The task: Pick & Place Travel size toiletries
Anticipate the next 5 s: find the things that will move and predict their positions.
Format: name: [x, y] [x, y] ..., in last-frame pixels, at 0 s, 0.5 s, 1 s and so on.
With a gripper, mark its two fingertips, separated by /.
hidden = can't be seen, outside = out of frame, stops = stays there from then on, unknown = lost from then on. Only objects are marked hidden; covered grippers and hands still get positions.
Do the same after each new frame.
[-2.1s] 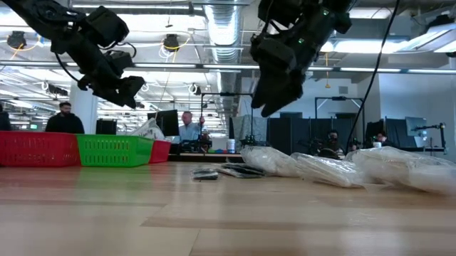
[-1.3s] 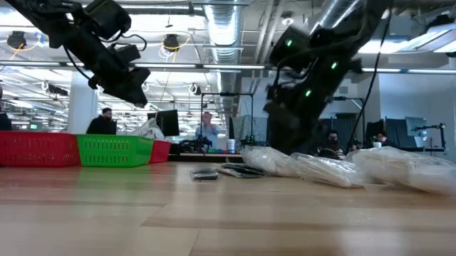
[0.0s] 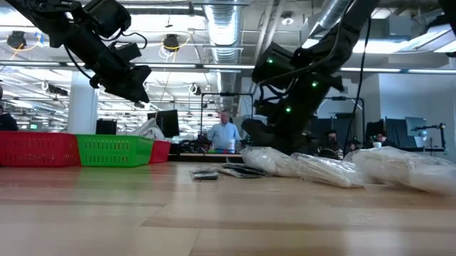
small clear toiletry packet: hidden hidden hidden hidden [207, 82] [192, 55] [183, 43] [178, 43] [168, 49] [155, 59] [138, 74]
robot's left gripper: [139, 101]/[148, 102] [139, 101]/[148, 102] [140, 99]/[149, 100] [157, 77]/[163, 73] [167, 64]/[169, 57] [168, 61]/[170, 54] [174, 36]/[173, 25] [174, 31]/[173, 29] [174, 30]/[174, 30] [169, 46]/[169, 46] [139, 66]/[139, 66]
robot's right gripper: [255, 171]/[271, 171] [261, 175]/[264, 175] [244, 159]/[246, 159] [216, 120]/[218, 120] [193, 79]/[195, 80] [180, 49]/[182, 51] [174, 39]/[177, 41] [173, 38]/[175, 40] [172, 38]/[175, 41] [178, 50]/[182, 53] [194, 76]/[197, 78]

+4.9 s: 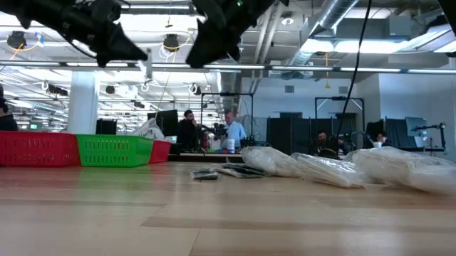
small clear toiletry packet: [145, 66] [109, 104] [78, 120] [68, 133] hidden hidden hidden hidden hidden hidden hidden
black comb in clear wrapper: [241, 167] [241, 167] [241, 167] [241, 167] [241, 167] [241, 167] [249, 169] [252, 170] [252, 170] [252, 170] [241, 170]
clear bag of white toiletries: [271, 161] [271, 161] [271, 161] [271, 161] [271, 161] [271, 161] [275, 161] [279, 162] [281, 162] [284, 163] [286, 163]
robot's left gripper: [146, 59]/[146, 59] [112, 96]/[112, 96] [84, 112]/[84, 112] [74, 127]/[75, 127] [74, 128]/[76, 128] [92, 114]/[96, 113] [110, 102]/[113, 100] [119, 95]/[122, 93] stops
robot's right gripper: [188, 66]/[191, 68] [216, 112]/[219, 113] [226, 128]/[229, 129] [229, 131]/[231, 132] [230, 138]/[233, 139] [234, 156]/[239, 156] [228, 170]/[240, 169] [235, 169]/[245, 168] [239, 166]/[249, 164] [243, 173]/[254, 171] [252, 179]/[258, 178]

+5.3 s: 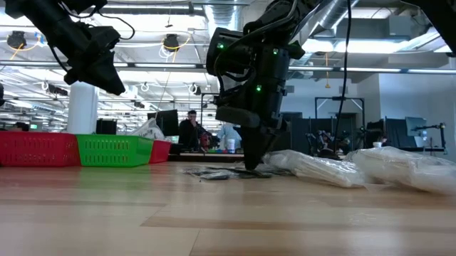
black comb in clear wrapper: [234, 169] [230, 167] [224, 165] [224, 165] [224, 165] [226, 166] [229, 167] [231, 168] [234, 168] [233, 163] [223, 142]
robot's left gripper: [120, 94]/[123, 92] [120, 94]/[123, 92] [131, 84]/[133, 82] [134, 78]/[136, 75] stops
robot's right gripper: [255, 176]/[255, 176] [240, 151]/[240, 151] [214, 108]/[214, 108] [221, 130]/[223, 130] [205, 154]/[215, 153] [202, 167]/[215, 164] [210, 167]/[221, 164] [214, 175]/[224, 170] [226, 174]/[226, 174] [221, 163]/[221, 163] [211, 135]/[211, 135]

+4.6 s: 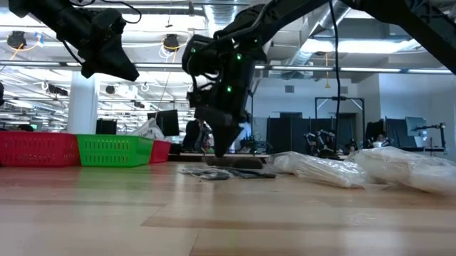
black comb in clear wrapper: [232, 162] [220, 137] [199, 89] [172, 45] [158, 28] [156, 25] [156, 25] [156, 24] [158, 64] [152, 89] [140, 106]
robot's left gripper: [136, 79]/[137, 77] [136, 79]/[138, 76] [141, 80]/[142, 77] [157, 55]/[157, 51] [145, 26]/[141, 21] [149, 33]/[146, 28] [149, 19]/[146, 14] [149, 18]/[149, 18] [154, 65]/[154, 65] [160, 88]/[160, 88] [142, 98]/[142, 98]
robot's right gripper: [219, 157]/[219, 157] [209, 129]/[209, 129] [190, 80]/[190, 80] [169, 28]/[169, 28] [156, 12]/[156, 12] [153, 7]/[153, 7] [152, 6]/[152, 6] [159, 15]/[159, 15] [199, 56]/[199, 56] [213, 112]/[213, 112] [220, 134]/[220, 134]

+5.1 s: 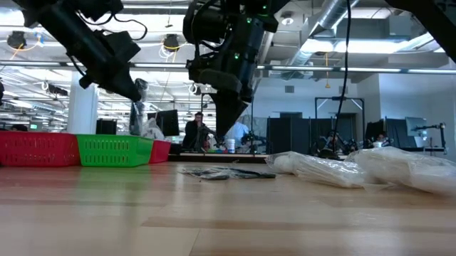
black comb in clear wrapper: [138, 109] [120, 117] hidden hidden hidden hidden hidden hidden hidden hidden hidden
robot's left gripper: [138, 99]/[138, 99] [123, 108]/[125, 108] [122, 109]/[126, 109] [122, 109]/[127, 108] [122, 109]/[127, 108] [122, 109]/[127, 108] [124, 108]/[129, 107] [127, 106]/[132, 105] [135, 101]/[139, 100] [180, 101]/[180, 99] [204, 131]/[205, 131]
robot's right gripper: [220, 136]/[220, 136] [222, 137]/[222, 137] [219, 137]/[219, 137] [240, 158]/[240, 158] [242, 153]/[242, 153] [267, 154]/[267, 154] [265, 124]/[265, 124] [262, 162]/[262, 162] [261, 163]/[267, 167] [256, 161]/[268, 168] [255, 160]/[266, 167]

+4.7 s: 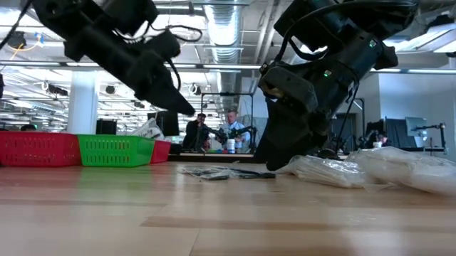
robot's left gripper: [194, 113]/[194, 113] [209, 138]/[210, 138] [224, 155]/[227, 156] [220, 177]/[223, 177] [219, 182]/[219, 182] [221, 175]/[221, 175] [223, 152]/[223, 152] [219, 151]/[220, 151] [223, 152]/[222, 153] [220, 165]/[219, 169] [221, 166]/[221, 169]
robot's right gripper: [256, 161]/[268, 168] [255, 160]/[266, 167] [255, 160]/[266, 167] [256, 161]/[266, 167] [257, 169]/[268, 174] [258, 170]/[267, 175] [254, 172]/[264, 176] [253, 171]/[259, 173] [258, 171]/[264, 173] [256, 160]/[261, 162] [246, 169]/[258, 172]

